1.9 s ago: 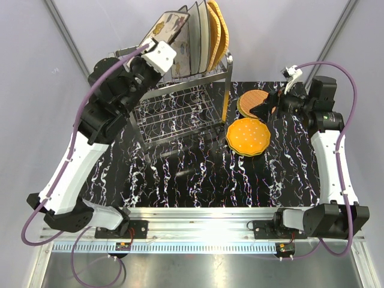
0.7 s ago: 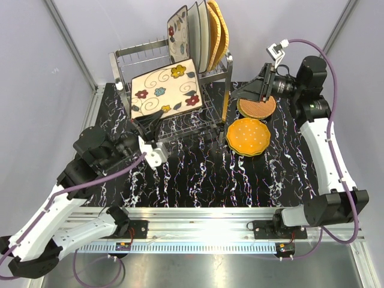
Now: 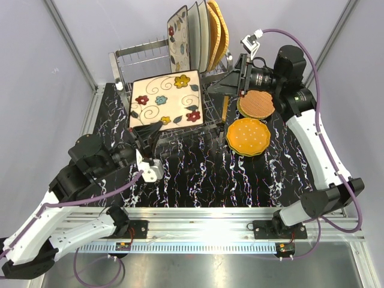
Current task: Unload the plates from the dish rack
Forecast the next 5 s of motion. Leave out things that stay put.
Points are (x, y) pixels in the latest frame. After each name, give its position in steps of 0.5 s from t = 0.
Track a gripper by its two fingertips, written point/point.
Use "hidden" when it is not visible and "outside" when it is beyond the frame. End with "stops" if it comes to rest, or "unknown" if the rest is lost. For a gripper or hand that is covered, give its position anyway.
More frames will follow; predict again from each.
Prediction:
square cream floral plate: (167, 101) (175, 107) (181, 110) (187, 108) (201, 106) (218, 108) (231, 114) (228, 127) (221, 142) (215, 157) (210, 159)
robot's left gripper: (163, 125)/(163, 125) (173, 132)/(173, 132) (179, 134)/(179, 134) (181, 129)/(182, 135) (186, 117)/(195, 138) (183, 115)/(196, 140) (159, 109)/(181, 132) (140, 108)/(166, 127) (132, 113)/(159, 127) (121, 115)/(147, 125) (122, 118)/(148, 124)
robot's right gripper: (207, 89)/(210, 91) (197, 101)/(203, 103) (195, 110)/(200, 113) (201, 109)/(201, 110) (217, 107)/(218, 107) (233, 109)/(234, 109) (246, 116)/(246, 116) (245, 129)/(246, 130) (238, 146)/(239, 146) (225, 157)/(226, 157) (217, 157)/(219, 157)

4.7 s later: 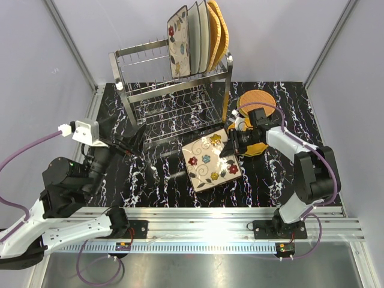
square cream floral plate: (212, 160) (208, 158) (204, 159) (204, 160) (204, 162) (203, 163) (198, 163) (193, 164) stops
robot's left gripper: (119, 116)/(145, 124) (123, 117)/(149, 124) (124, 117)/(150, 121) (130, 116)/(156, 121) (130, 116)/(156, 120) (128, 116)/(154, 120) (128, 118)/(154, 121) (128, 118)/(153, 121) (126, 116)/(152, 118) (126, 94)/(153, 92) (131, 96)/(156, 94)
robot's right gripper: (221, 156)/(222, 156) (217, 156)/(218, 156) (211, 155)/(216, 158) (209, 156)/(220, 161) (213, 160)/(226, 163) (212, 163)/(226, 165) (205, 164)/(219, 165) (201, 162)/(215, 163) (206, 160)/(218, 155) (214, 149)/(223, 134) (197, 78)/(209, 62)

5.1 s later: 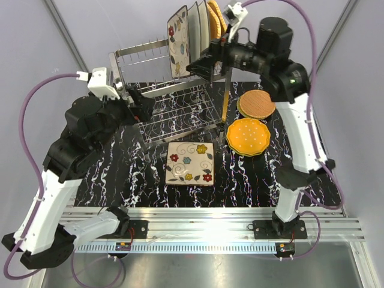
square cream floral plate: (179, 42) (179, 42) (179, 42) (179, 42) (179, 42) (179, 42) (178, 40) (178, 37) (180, 34) (182, 32) hidden
robot's left gripper: (129, 102)/(154, 100) (124, 106)/(147, 105) (162, 60)/(178, 55) (179, 53)/(192, 47) (184, 55)/(197, 53) (184, 52)/(195, 53) (187, 53)/(189, 53) (187, 48)/(189, 48) (190, 38)/(192, 39) (190, 31)/(192, 31) (189, 29)/(190, 29)
robot's right gripper: (186, 67)/(199, 54) (173, 60)/(193, 49) (226, 49)/(250, 42) (243, 77)/(265, 73) (247, 80)/(269, 79) (250, 82)/(270, 82) (253, 82)/(274, 83) (254, 82)/(275, 85) (254, 83)/(273, 86) stops

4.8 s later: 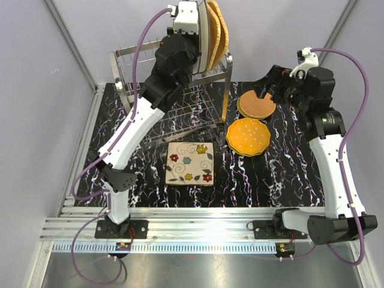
robot's left gripper: (189, 29)/(190, 29) (186, 25)/(187, 25) (179, 20)/(180, 20) (180, 20)/(181, 20) (181, 26)/(182, 26) (184, 30)/(184, 30) (188, 41)/(189, 41) (190, 39)/(200, 39) (163, 48)/(186, 55) (174, 71)/(190, 83) (179, 67)/(192, 79)
robot's right gripper: (253, 84)/(273, 87) (244, 91)/(261, 88) (239, 94)/(253, 86) (235, 96)/(245, 83) (234, 96)/(243, 83) (234, 98)/(244, 85) (234, 99)/(244, 86) (235, 100)/(245, 87) (235, 101)/(245, 89) (235, 103)/(245, 90) (235, 105)/(245, 93)

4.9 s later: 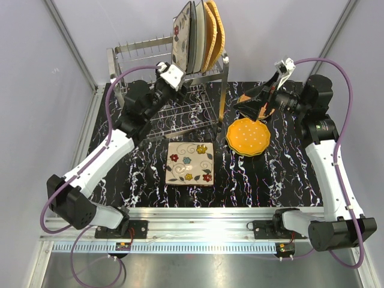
square cream floral plate: (182, 39) (182, 39) (180, 37) (179, 34) (182, 30) (182, 28) (181, 28) (180, 29) (176, 32) (164, 39) (157, 52)
robot's left gripper: (179, 68)/(192, 79) (179, 64)/(189, 72) (183, 61)/(189, 66) (183, 58)/(184, 58) (189, 47)/(189, 47) (191, 40)/(191, 41) (193, 30)/(194, 31) (192, 32)/(193, 33) (189, 38)/(190, 39) (181, 44)/(181, 45) (171, 65)/(172, 66)
robot's right gripper: (235, 105)/(245, 93) (235, 105)/(245, 93) (235, 104)/(246, 93) (235, 103)/(246, 92) (236, 103)/(246, 93) (236, 103)/(246, 93) (236, 103)/(246, 93) (236, 103)/(246, 93) (236, 103)/(246, 93) (236, 103)/(246, 93) (235, 95)/(244, 86)

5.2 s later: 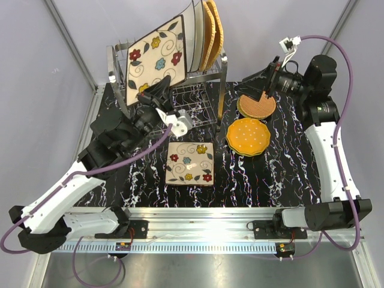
square cream floral plate: (156, 61) (170, 82) (185, 100) (194, 109) (200, 115) (203, 119) (212, 126) (216, 137) (213, 145) (203, 149) (196, 156)
robot's left gripper: (172, 79)/(172, 79) (187, 107)/(188, 108) (197, 123)/(197, 124) (205, 131)/(205, 132) (212, 137)/(212, 138) (214, 135)/(215, 144) (199, 131)/(211, 156) (164, 125)/(186, 150) (149, 123)/(174, 142) (136, 115)/(164, 123) (135, 114)/(164, 121)
robot's right gripper: (235, 87)/(243, 80) (230, 85)/(234, 83) (221, 103)/(225, 102) (218, 106)/(223, 110) (215, 109)/(216, 111) (219, 114)/(219, 115) (227, 121)/(227, 122) (229, 134)/(230, 135) (227, 140)/(227, 141) (211, 144)/(212, 145) (206, 151)/(207, 152)

